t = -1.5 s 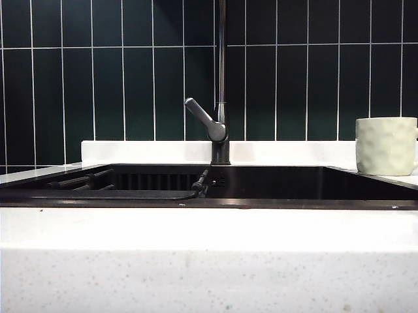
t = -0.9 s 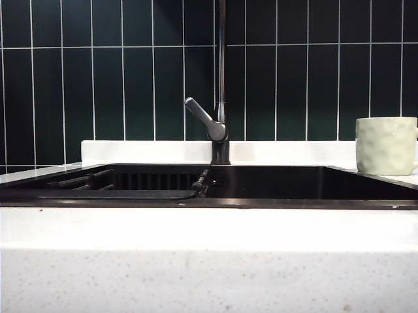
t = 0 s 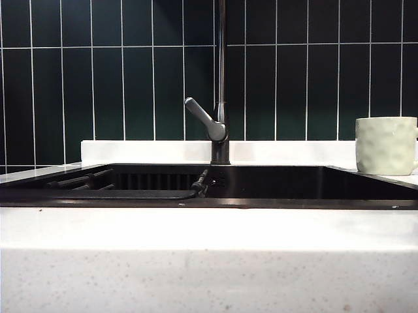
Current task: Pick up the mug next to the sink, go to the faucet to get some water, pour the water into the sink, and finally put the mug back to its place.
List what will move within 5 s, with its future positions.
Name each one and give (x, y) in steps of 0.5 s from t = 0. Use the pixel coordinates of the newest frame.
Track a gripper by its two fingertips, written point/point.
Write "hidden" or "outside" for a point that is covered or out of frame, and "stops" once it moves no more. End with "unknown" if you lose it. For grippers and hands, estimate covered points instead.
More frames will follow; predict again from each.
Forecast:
pale green dimpled mug: (388, 146) (388, 146) (388, 146) (388, 146) (388, 146) (389, 145) (391, 145) (389, 138) (389, 122) (341, 90) (275, 63)
robot's left gripper: outside (39, 56)/(51, 54) (83, 84)/(93, 81) (99, 102)/(108, 99) (106, 109)/(115, 105) (111, 111)/(119, 107) (125, 112)/(133, 108) (128, 112)/(135, 107) (136, 85)/(143, 80) (153, 101)/(159, 96) (176, 106)/(183, 101)
robot's right gripper: outside outside outside outside outside outside outside outside outside (359, 65)/(361, 65) (293, 57)/(294, 57)

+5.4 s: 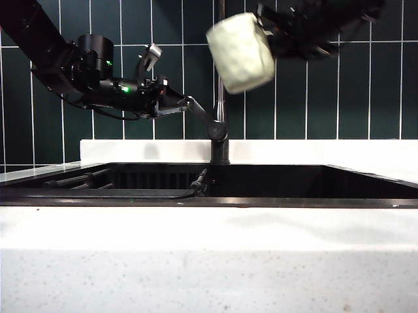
pale green dimpled mug: (241, 53) (233, 36) (229, 31) (228, 32) (228, 36) (228, 39) (242, 50) (278, 80) (315, 108) (318, 107) (321, 103)
robot's left gripper: (186, 106)/(193, 102) (193, 101)/(199, 97) (201, 100)/(204, 94) (200, 102)/(204, 97) (198, 103)/(203, 98) (197, 104)/(203, 100) (187, 98)/(196, 95) (161, 33)/(161, 32) (120, 9)/(121, 9) (45, 30)/(45, 30) (24, 58)/(24, 58)
robot's right gripper: (262, 52)/(263, 53) (253, 32)/(254, 33) (252, 32)/(253, 33) (249, 33)/(250, 34) (248, 39)/(249, 40) (248, 40)/(249, 41) (250, 41)/(251, 41) (285, 64)/(286, 63) (293, 83)/(294, 82) (279, 75)/(279, 74) (302, 76)/(303, 75)

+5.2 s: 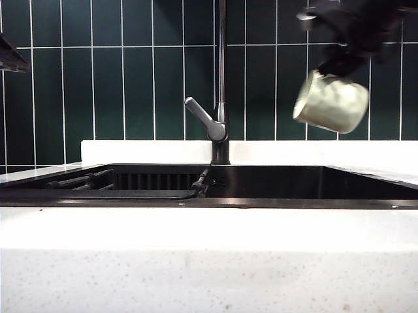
pale green dimpled mug: (331, 102) (381, 118) (390, 124) (391, 127) (389, 137) (393, 144) (390, 140) (411, 147) stops
robot's left gripper: (24, 58)/(24, 57) (22, 52)/(23, 52) (23, 52)/(24, 52) (23, 52)/(24, 52) (23, 52)/(24, 52) (23, 53)/(23, 52) (7, 33)/(8, 32) outside outside outside outside
robot's right gripper: (326, 78)/(327, 77) (417, 94)/outside outside outside outside outside outside outside outside outside outside

